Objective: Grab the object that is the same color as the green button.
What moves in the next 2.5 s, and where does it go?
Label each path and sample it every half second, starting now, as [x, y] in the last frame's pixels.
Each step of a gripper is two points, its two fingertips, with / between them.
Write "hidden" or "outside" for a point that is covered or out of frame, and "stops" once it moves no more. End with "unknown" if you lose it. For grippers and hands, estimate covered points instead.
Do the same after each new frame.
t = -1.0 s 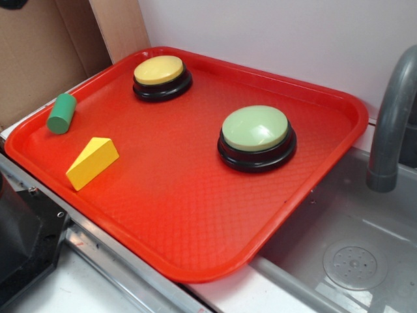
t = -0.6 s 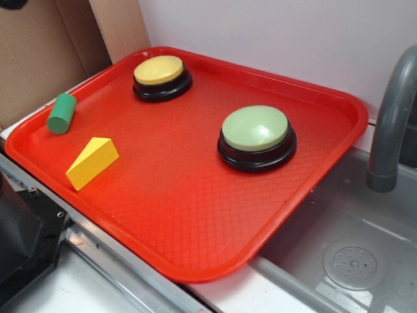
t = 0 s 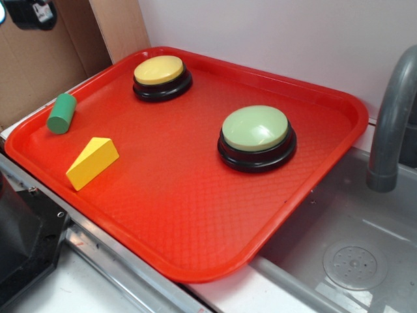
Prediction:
green cylinder block: [61, 113] [61, 113] [61, 113] [62, 112] [59, 102] [87, 80]
robot's right gripper: [1, 25]/[44, 27] [13, 76]/[60, 75] [37, 118]/[80, 116] [48, 124]/[82, 121] [55, 113]/[85, 111] [95, 85]/[124, 89]

